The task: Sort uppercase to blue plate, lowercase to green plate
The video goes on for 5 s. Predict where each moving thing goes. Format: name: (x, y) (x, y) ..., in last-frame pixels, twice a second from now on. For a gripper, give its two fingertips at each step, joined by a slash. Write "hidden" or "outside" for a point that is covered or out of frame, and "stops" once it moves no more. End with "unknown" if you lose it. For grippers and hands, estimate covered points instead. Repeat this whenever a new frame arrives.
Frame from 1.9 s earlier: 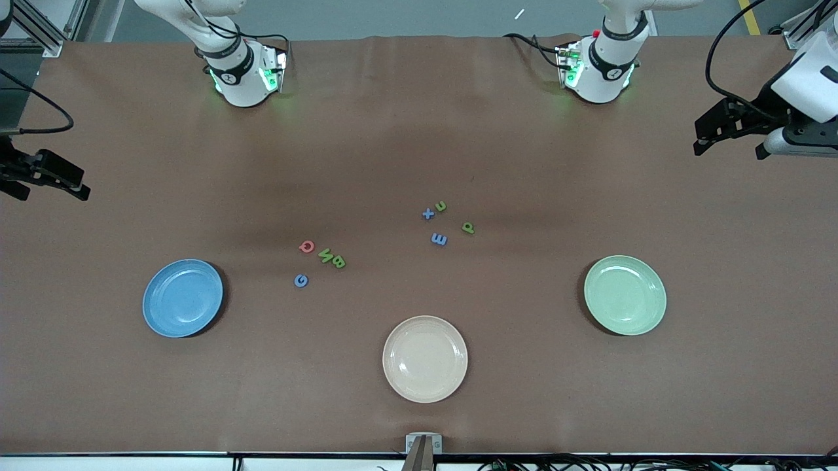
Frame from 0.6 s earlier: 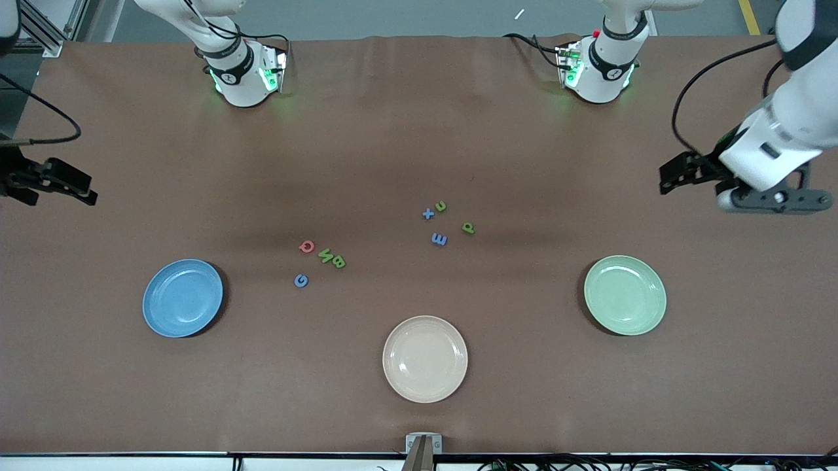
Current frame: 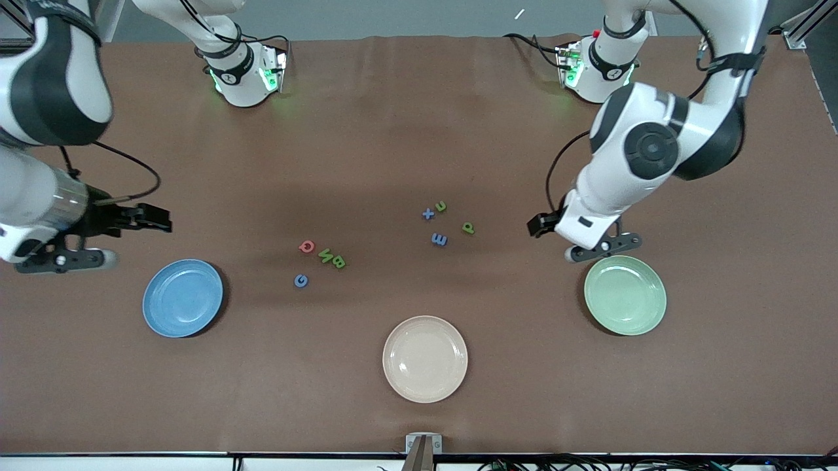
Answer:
red letter Q: (306, 246) (306, 246) (306, 246) (306, 246) (306, 246) (306, 246) (306, 246) (306, 246) (306, 247) (282, 261) (223, 283)
robot's left gripper: (536, 235)/(575, 225) (485, 246)/(511, 221) (467, 240)/(477, 213) (465, 244)/(471, 222) (466, 242)/(472, 222) (468, 239)/(473, 222) (467, 234)/(470, 226) (487, 252)/(490, 243) (571, 283)/(577, 275) (639, 292)/(645, 285) (632, 298)/(646, 282)
robot's right gripper: (123, 232)/(170, 227) (207, 252)/(247, 257) (273, 264)/(308, 268) (284, 254)/(316, 258) (285, 247)/(316, 251) (290, 239)/(320, 242) (297, 243)/(320, 245) (299, 245)/(319, 246) (301, 246)/(316, 247) (288, 257)/(302, 258) (212, 286)/(228, 285)

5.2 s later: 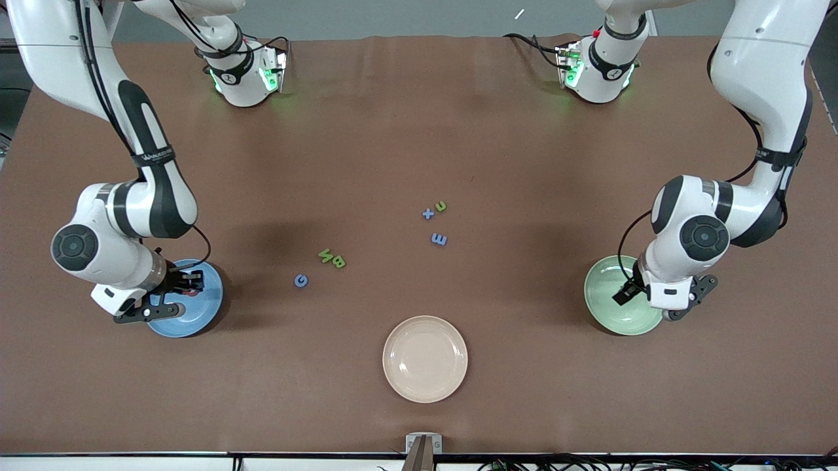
blue letter G: (301, 280) (301, 280) (301, 280) (301, 280) (301, 280) hidden hidden hidden hidden hidden (202, 313)
robot's left gripper: (620, 296)/(645, 273) (551, 269)/(586, 252) (461, 258)/(490, 237) (431, 259)/(449, 236) (429, 258)/(439, 234) (433, 258)/(441, 235) (435, 255)/(442, 233) (435, 252)/(441, 237) (447, 258)/(450, 249) (520, 278)/(526, 269) (619, 287)/(625, 278)
robot's right gripper: (183, 291)/(200, 288) (171, 295)/(187, 292) (170, 298)/(198, 293) (220, 295)/(247, 296) (271, 279)/(298, 284) (289, 278)/(315, 284) (295, 279)/(314, 283) (297, 280)/(309, 283) (241, 301)/(254, 302) (201, 307)/(214, 306) (181, 305)/(199, 304)

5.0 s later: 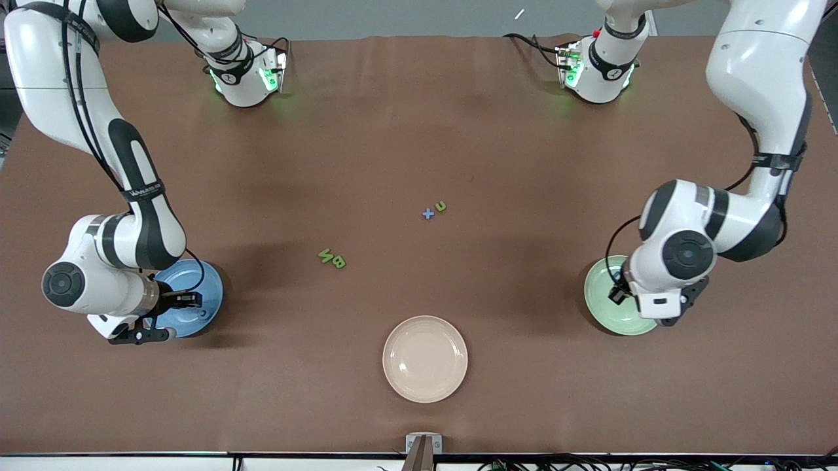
robot's left gripper: (620, 287)/(627, 278) (630, 294)/(639, 285) (568, 281)/(596, 262) (490, 245)/(513, 231) (455, 222)/(476, 210) (442, 216)/(460, 205) (435, 212)/(452, 201) (435, 209)/(450, 200) (439, 208)/(446, 204) (473, 239)/(481, 233) (558, 272)/(566, 266)
robot's right gripper: (180, 305)/(200, 304) (202, 294)/(232, 293) (259, 278)/(288, 282) (305, 266)/(332, 275) (328, 259)/(353, 269) (330, 262)/(357, 262) (332, 273)/(360, 265) (334, 273)/(358, 265) (335, 272)/(354, 266) (326, 269)/(345, 263) (328, 266)/(340, 263)

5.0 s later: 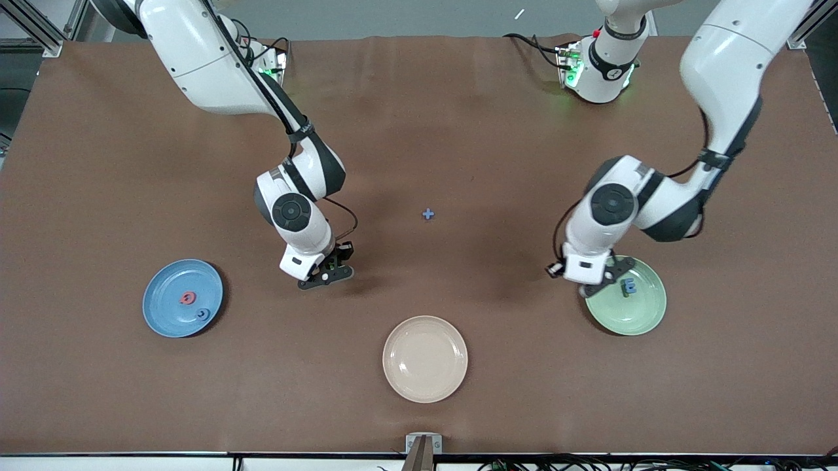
robot's left gripper: (560, 273)/(568, 267) (627, 287)/(636, 282) (643, 286)/(651, 282) (635, 285)/(643, 281) (628, 285)/(637, 281) (605, 287)/(633, 274) (509, 259)/(538, 246) (436, 222)/(461, 209) (412, 219)/(435, 206) stops
robot's right gripper: (328, 266)/(340, 263) (316, 272)/(326, 269) (223, 300)/(233, 296) (180, 303)/(193, 298) (192, 295)/(226, 286) (264, 268)/(298, 274) (301, 255)/(331, 268) (312, 250)/(338, 264) (321, 254)/(333, 260) (322, 255)/(331, 260) (257, 278)/(269, 280)

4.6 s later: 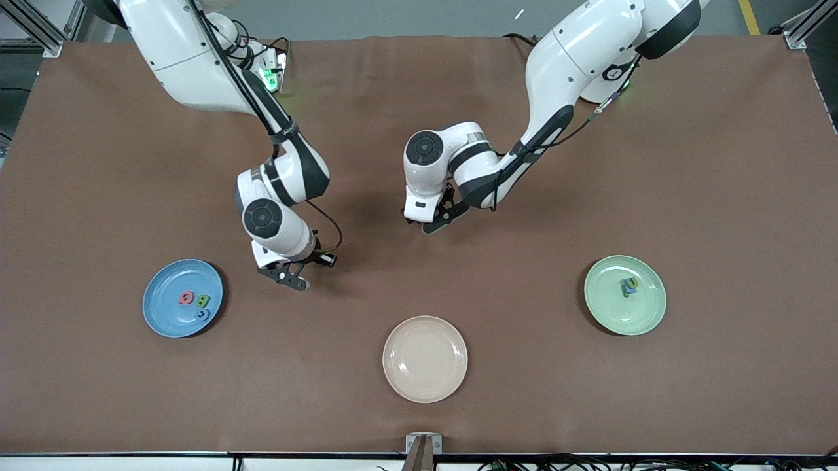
robot's left gripper: (417, 220)/(438, 208) (418, 220)/(437, 209) (420, 220)/(434, 211) (423, 219)/(430, 214) (442, 247)/(450, 242) (522, 277)/(531, 272) (610, 292)/(620, 288) (636, 287)/(647, 284) (643, 282)/(653, 279) (638, 282)/(649, 278) (632, 281)/(644, 277)
robot's right gripper: (316, 258)/(326, 262) (233, 286)/(246, 287) (189, 295)/(201, 294) (164, 301)/(193, 298) (128, 300)/(168, 297) (70, 249)/(120, 246) (38, 213)/(92, 213) (18, 206)/(72, 214) (9, 204)/(64, 210) (6, 198)/(63, 202) (15, 195)/(72, 197)

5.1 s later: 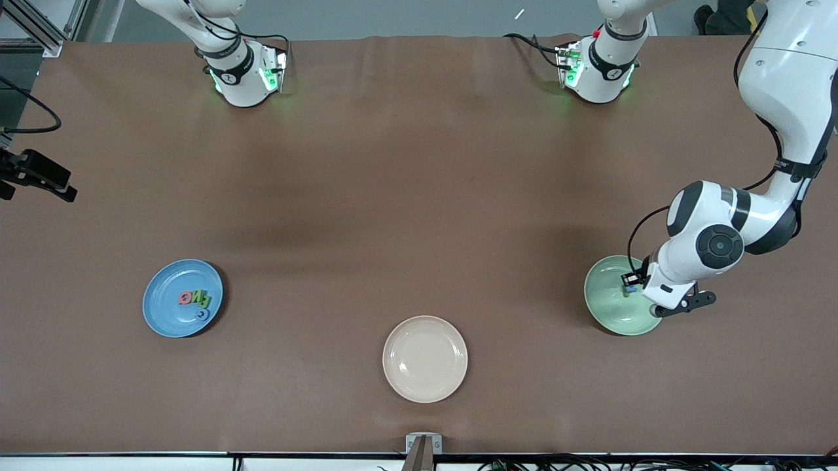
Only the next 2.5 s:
robot's left gripper: (631, 281)/(645, 277) (621, 287)/(653, 278) (641, 294)/(681, 281) (676, 283)/(723, 266) (684, 254)/(737, 245) (710, 188)/(764, 183)

